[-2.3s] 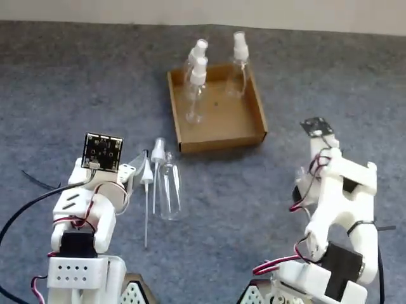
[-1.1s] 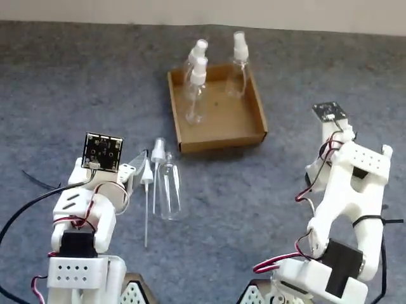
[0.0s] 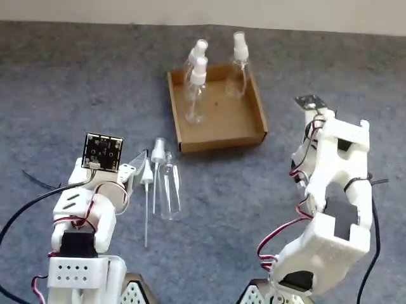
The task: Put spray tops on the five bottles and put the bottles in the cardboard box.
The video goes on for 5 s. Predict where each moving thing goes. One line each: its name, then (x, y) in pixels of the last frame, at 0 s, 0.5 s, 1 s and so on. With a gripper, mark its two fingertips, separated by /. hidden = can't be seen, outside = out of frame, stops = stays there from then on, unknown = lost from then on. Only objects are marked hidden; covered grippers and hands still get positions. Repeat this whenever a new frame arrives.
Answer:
clear plastic bottle: (308, 181) (302, 178) (254, 182) (239, 184) (235, 181) (231, 177) (198, 179) (196, 181) (200, 178) (200, 178) (205, 173)
white spray top with tube: (147, 192) (147, 192) (147, 192) (147, 192) (132, 174) (115, 155) (128, 99) (188, 96) (206, 95) (208, 98) (210, 110)
left gripper: (109, 149)/(147, 151) (109, 151)/(145, 152) (107, 158)/(136, 158) (128, 170)/(151, 172) (121, 153)/(138, 155) (112, 135)/(124, 136) (115, 66)/(142, 66) (179, 63)/(209, 70) (203, 63)/(229, 69) (205, 66)/(230, 73) (206, 84)/(231, 90)
right gripper: (297, 176)/(320, 174) (287, 165)/(311, 162) (236, 179)/(260, 168) (217, 184)/(242, 171) (214, 180)/(240, 167) (212, 175)/(239, 162) (177, 178)/(205, 161) (179, 180)/(206, 162) (185, 177)/(211, 159) (186, 178)/(212, 159) (192, 171)/(219, 153)

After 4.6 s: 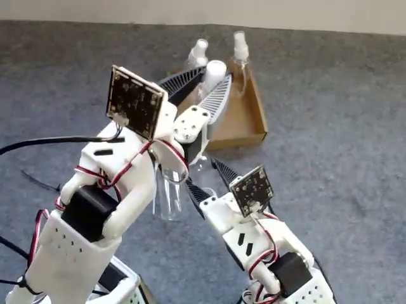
clear plastic bottle: (200, 178) (207, 172) (213, 165) (214, 164) (213, 164) (214, 165) (210, 147) (178, 128) (184, 147) (234, 92) (244, 93)
white spray top with tube: (208, 100) (210, 112) (212, 124) (215, 127) (214, 128) (213, 127) (207, 108) (171, 87) (183, 112) (240, 65) (249, 70)
left gripper: (206, 68)/(231, 75) (206, 88)/(231, 94) (206, 108)/(231, 114) (198, 88)/(228, 98) (202, 93)/(229, 98) (200, 95)/(225, 105) (138, 143)/(171, 150) (160, 158)/(188, 175) (154, 158)/(181, 171) (136, 154)/(169, 161) (130, 151)/(165, 156)
right gripper: (187, 178)/(212, 159) (193, 170)/(220, 152) (200, 161)/(229, 145) (199, 155)/(230, 143) (197, 155)/(229, 143) (198, 157)/(230, 145) (195, 139)/(226, 125) (164, 125)/(193, 111) (169, 139)/(199, 124) (223, 87)/(250, 81) (233, 86)/(258, 83)

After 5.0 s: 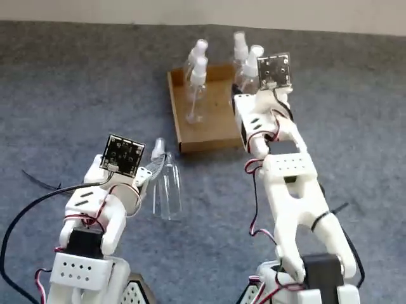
clear plastic bottle: (244, 93) (242, 100) (240, 105) (239, 104) (243, 103) stops
white spray top with tube: (249, 70) (247, 77) (245, 82) (244, 80) (250, 78) (251, 77) (248, 78) stops
clear plastic bottle: (170, 189) (170, 189) (170, 189) (170, 189) (170, 189) (170, 189) (170, 189) (170, 189) (170, 189) (176, 196) (220, 190)
white spray top with tube: (157, 166) (157, 166) (157, 166) (157, 166) (157, 166) (157, 166) (157, 166) (157, 166) (157, 166) (148, 165) (144, 165)
left gripper: (129, 151)/(165, 155) (129, 151)/(165, 155) (129, 151)/(165, 155) (129, 151)/(165, 155) (129, 151)/(165, 155) (129, 151)/(165, 156) (129, 151)/(165, 156) (92, 144)/(129, 146) (51, 137)/(90, 136) (51, 137)/(89, 138) (76, 142)/(112, 143)
right gripper: (233, 85)/(258, 84) (232, 92)/(256, 89) (230, 96)/(254, 93) (230, 96)/(254, 93) (234, 97)/(261, 94) (235, 96)/(264, 94) (241, 86)/(273, 84) (200, 132)/(230, 124) (154, 184)/(181, 170) (161, 197)/(184, 186) (202, 184)/(227, 173)

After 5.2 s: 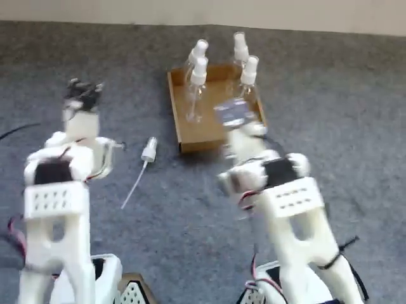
clear plastic bottle: (241, 185) (310, 188) (304, 193) (304, 193) (303, 188) (305, 180) (310, 166) (222, 155) (211, 176) (209, 173) (209, 172)
white spray top with tube: (144, 165) (144, 165) (142, 162) (129, 147) (123, 158) (121, 164) (119, 160) (103, 119) (171, 77) (202, 94) (217, 97)
left gripper: (89, 144)/(124, 146) (135, 137)/(162, 144) (139, 147)/(157, 153) (130, 132)/(144, 136) (123, 142)/(136, 146) (120, 148)/(133, 152) (117, 144)/(131, 148) (93, 92)/(117, 92) (160, 44)/(190, 50) (199, 62)/(225, 69) (216, 64)/(242, 72)
right gripper: (222, 176)/(248, 165) (288, 179)/(314, 176) (292, 187)/(316, 185) (293, 186)/(317, 184) (291, 178)/(316, 177) (291, 170)/(316, 169) (293, 149)/(318, 149) (197, 141)/(227, 129) (190, 172)/(219, 158) (190, 173)/(217, 152) (190, 173)/(216, 150)

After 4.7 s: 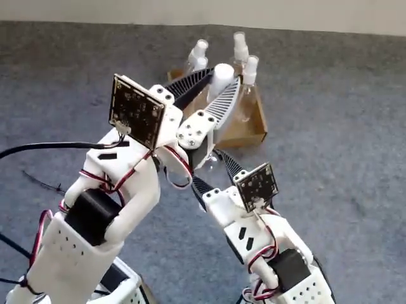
clear plastic bottle: (209, 172) (209, 172) (209, 172) (209, 170) (209, 170) (209, 170) (208, 170) (212, 168) (210, 150) (184, 130) (164, 136)
white spray top with tube: (214, 101) (219, 94) (222, 106) (214, 125) (212, 132) (208, 134) (208, 136) (212, 136) (211, 115) (181, 92) (159, 101)
left gripper: (214, 69)/(240, 77) (217, 61)/(243, 69) (224, 79)/(247, 87) (213, 102)/(236, 110) (209, 98)/(239, 111) (198, 111)/(228, 119) (182, 99)/(214, 106) (151, 100)/(183, 104) (123, 121)/(158, 126) (127, 153)/(166, 161) (127, 153)/(167, 160)
right gripper: (190, 173)/(216, 150) (190, 173)/(216, 149) (190, 175)/(223, 151) (193, 167)/(225, 139) (192, 164)/(224, 137) (192, 163)/(223, 136) (190, 158)/(220, 136) (194, 149)/(224, 134) (194, 131)/(225, 118) (166, 113)/(196, 101) (143, 120)/(172, 108)

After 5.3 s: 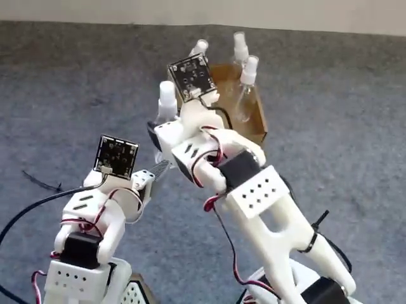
clear plastic bottle: (167, 139) (215, 109) (222, 112) (221, 117) (218, 124) stops
white spray top with tube: (167, 108) (220, 80) (227, 90) (225, 97) (222, 108) (224, 108) (225, 108) (224, 107) (222, 107) stops
left gripper: (131, 154)/(170, 161) (117, 149)/(157, 153) (112, 147)/(153, 149) (111, 147)/(152, 149) (111, 147)/(152, 149) (111, 147)/(152, 149) (111, 147)/(152, 149) (111, 147)/(152, 149) (111, 147)/(152, 149) (111, 148)/(146, 149) (110, 151)/(122, 150)
right gripper: (149, 123)/(178, 113) (200, 92)/(229, 84) (210, 97)/(237, 91) (208, 101)/(234, 96) (207, 111)/(232, 106) (211, 112)/(240, 107) (211, 112)/(241, 107) (212, 106)/(243, 100) (214, 98)/(245, 90) (221, 102)/(253, 93) (243, 146)/(274, 137)

